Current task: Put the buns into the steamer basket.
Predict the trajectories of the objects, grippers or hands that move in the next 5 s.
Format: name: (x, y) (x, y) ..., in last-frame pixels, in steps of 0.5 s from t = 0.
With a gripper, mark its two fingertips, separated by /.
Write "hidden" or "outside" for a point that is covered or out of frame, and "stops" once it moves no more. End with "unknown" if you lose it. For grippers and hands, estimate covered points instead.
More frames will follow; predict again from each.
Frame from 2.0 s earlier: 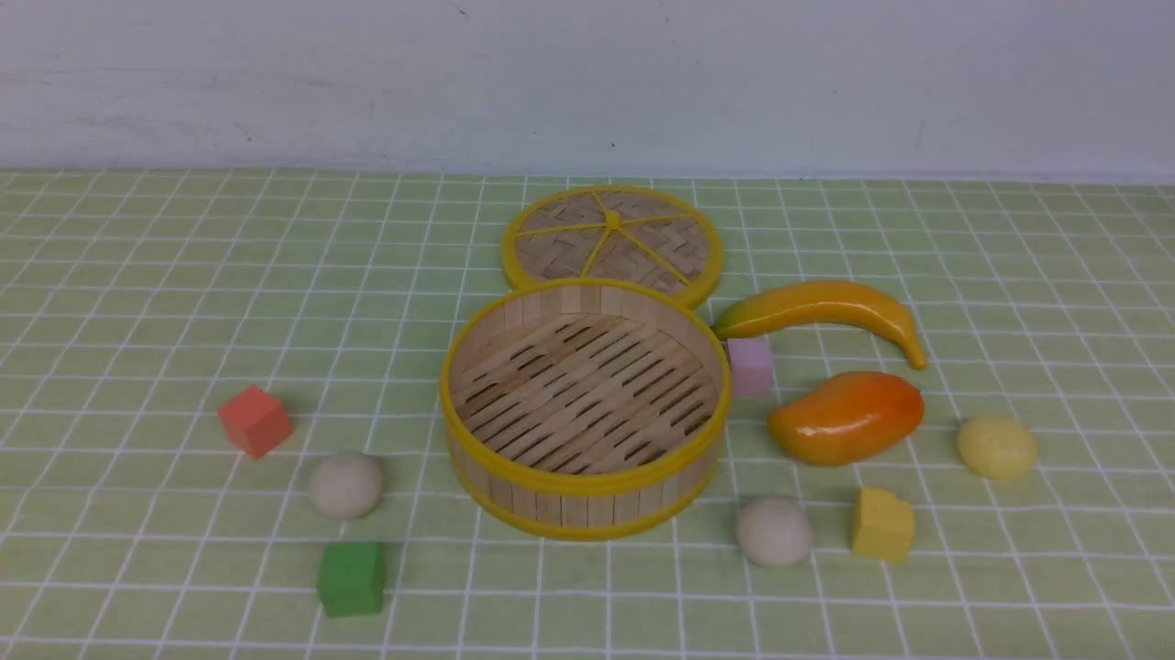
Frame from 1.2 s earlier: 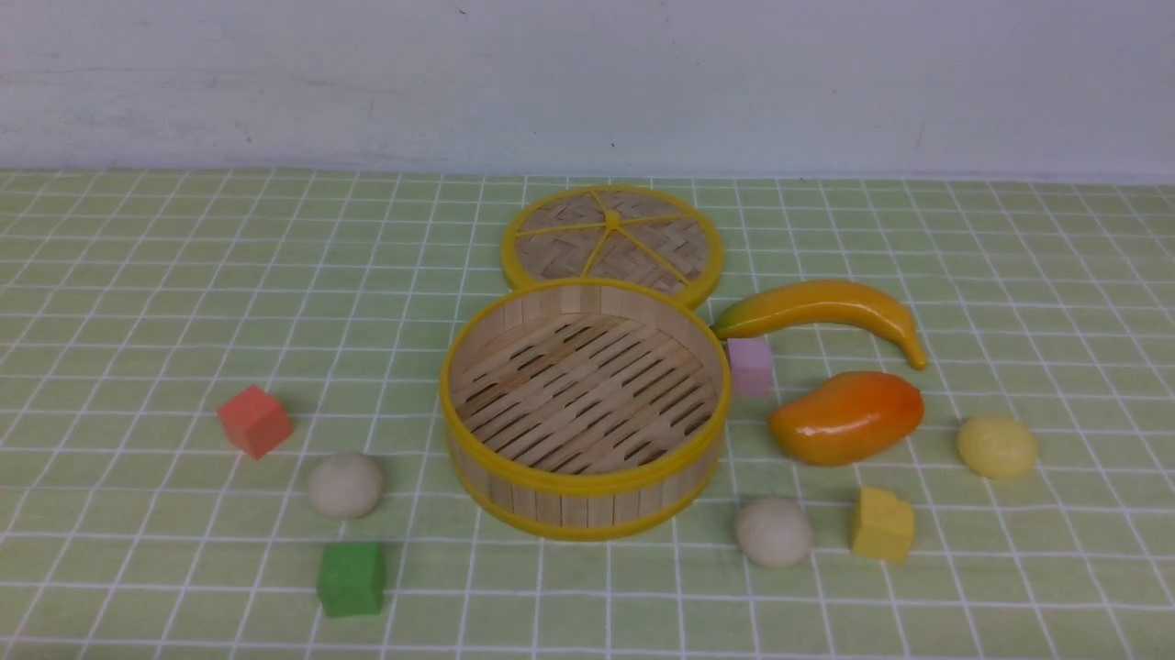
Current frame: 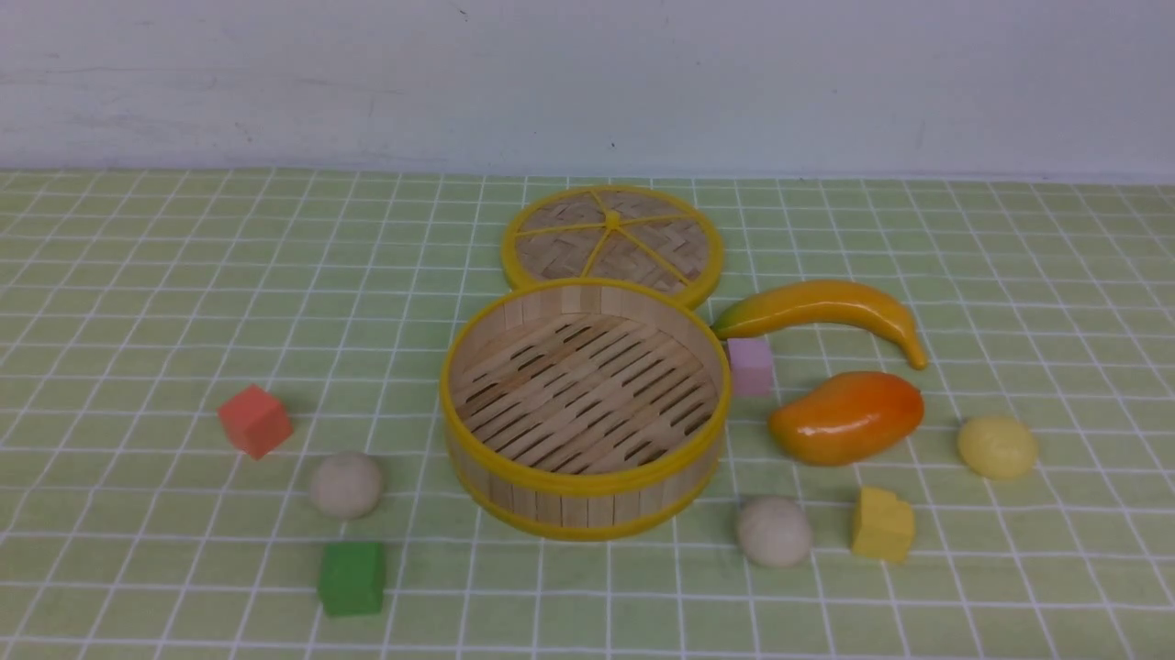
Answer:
white bun: (345, 486) (345, 486) (345, 486) (345, 486) (345, 486) (345, 488) (411, 364) (497, 369) (508, 392) stops
robot's left gripper: outside outside/(31, 251) (222, 390)/(260, 368) (296, 429)/(335, 422) (325, 460)/(361, 454) (343, 472)/(343, 472) (371, 337)/(371, 337) (501, 349)/(504, 348) (483, 375)/(529, 369) (370, 205)/(441, 198) (97, 199)/(100, 198)

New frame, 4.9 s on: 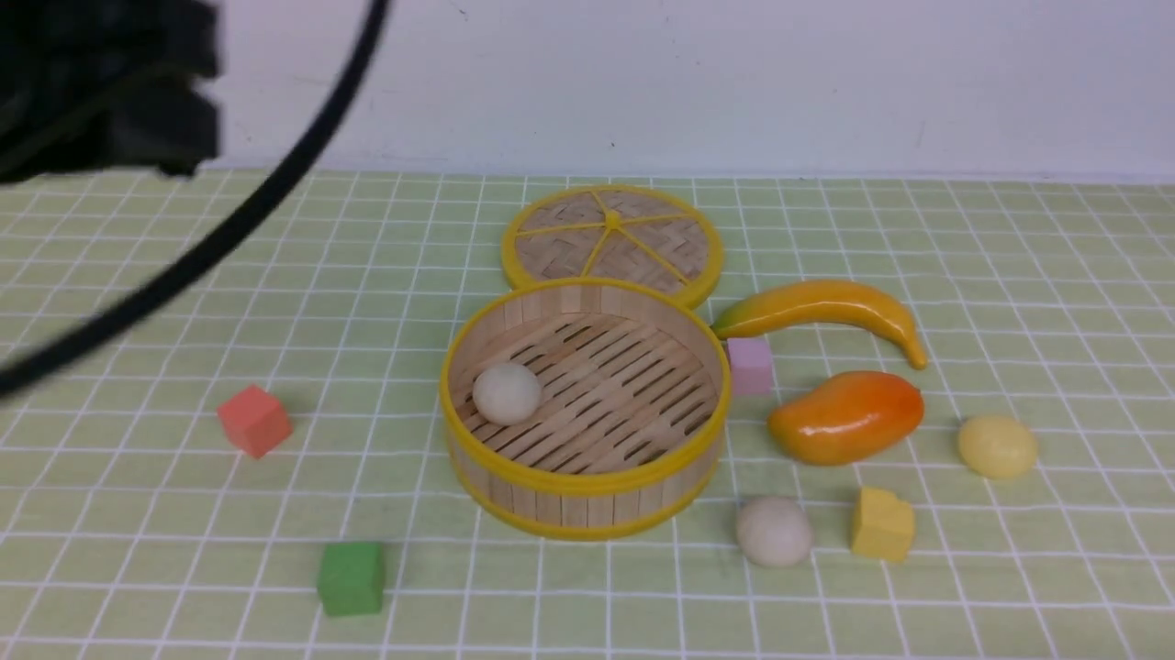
robot's left gripper: (162, 135)/(182, 132) outside outside outside outside outside outside outside stops

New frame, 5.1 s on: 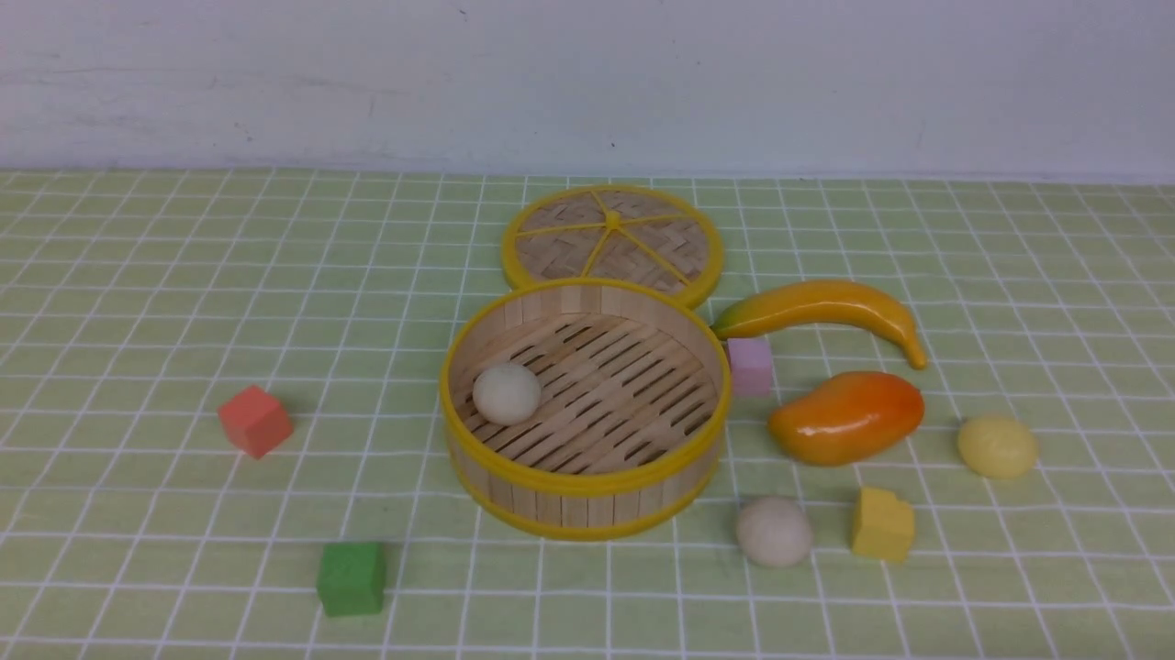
yellow bun: (997, 446) (997, 446) (997, 446) (997, 446) (997, 446) (997, 446) (997, 446) (997, 446) (997, 446) (998, 439) (1005, 409)
robot's right gripper: outside outside outside outside (1115, 416)/(1162, 422) (932, 397)/(970, 395) (916, 441)/(954, 440) (901, 468)/(938, 469) (1046, 397)/(1092, 404) (992, 420)/(1032, 428) (1001, 438)/(1004, 438)

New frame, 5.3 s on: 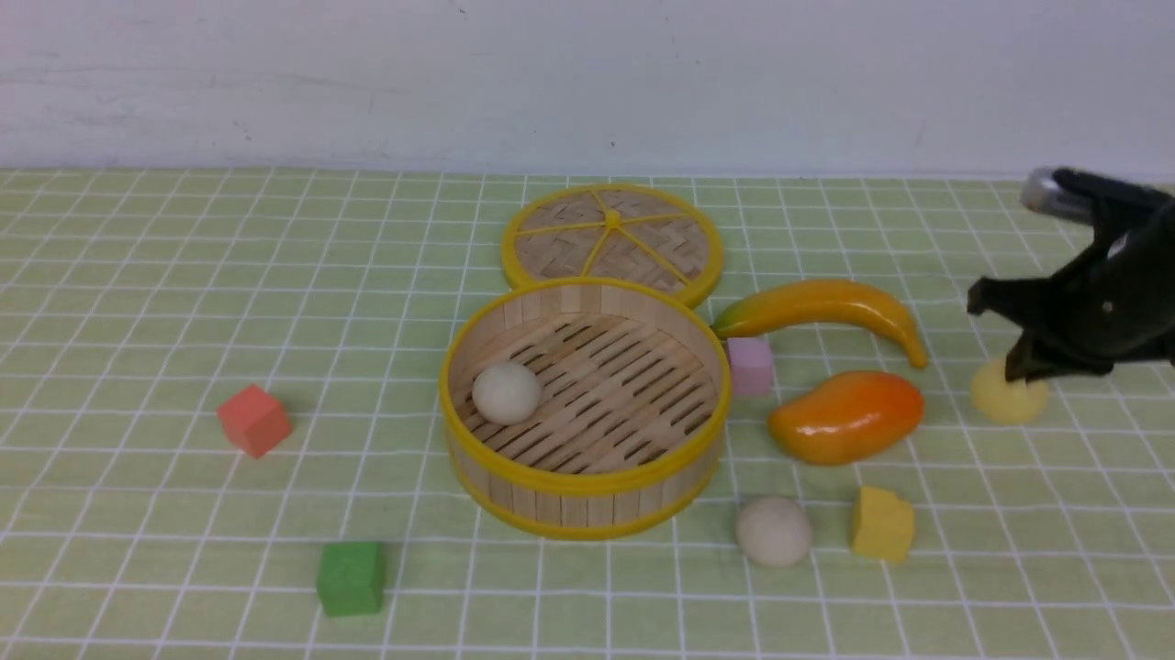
yellow bun: (1010, 391) (739, 304) (628, 337) (629, 344) (632, 345) (632, 345) (632, 345) (632, 345) (632, 345) (632, 345) hidden
white bun: (775, 532) (775, 532) (775, 532) (775, 532) (775, 532) (775, 532) (773, 535) (774, 534) (747, 401) (633, 367) (609, 414)
robot's right gripper: (1013, 380)/(1015, 381) (687, 264)/(689, 265) (636, 323)/(644, 324) (715, 319)/(749, 311) (769, 522)/(800, 503) (777, 509)/(807, 494) (750, 523)/(781, 512) (764, 527)/(767, 526) (757, 394)/(760, 393) (642, 345)/(645, 345) (607, 394)/(651, 394)

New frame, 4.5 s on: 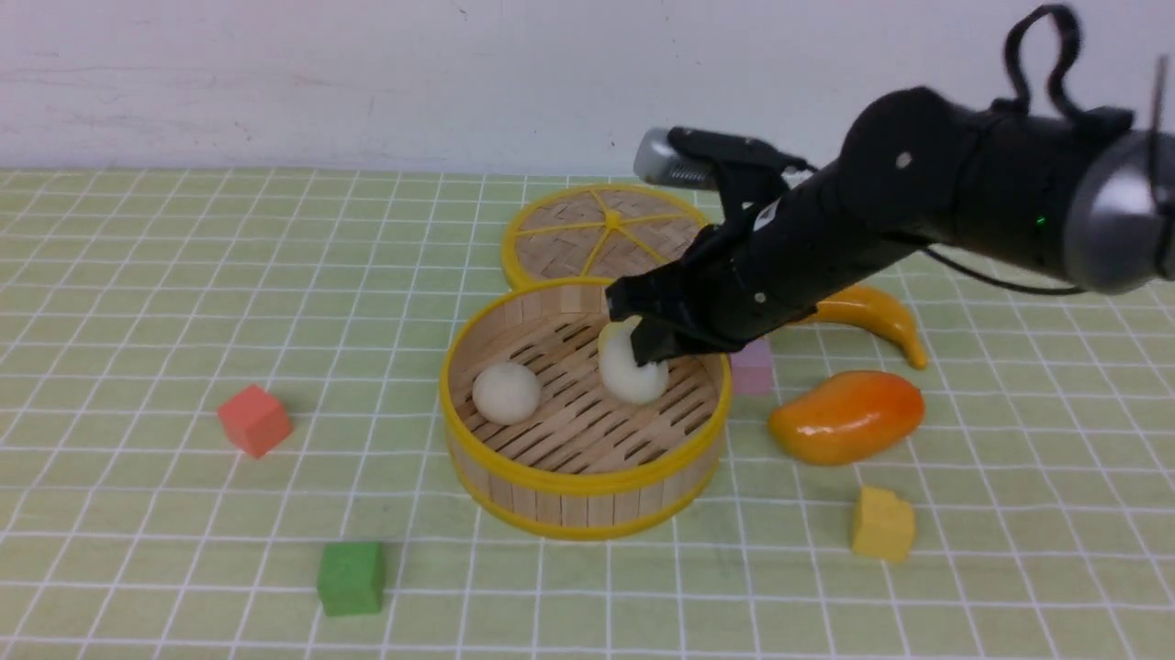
white bun: (633, 367) (609, 414) (608, 424) stops
robot's right gripper: (642, 345)/(645, 345) (607, 394)/(651, 394) (745, 310)/(807, 301) (1078, 389)/(1079, 389) outside outside outside outside outside outside outside

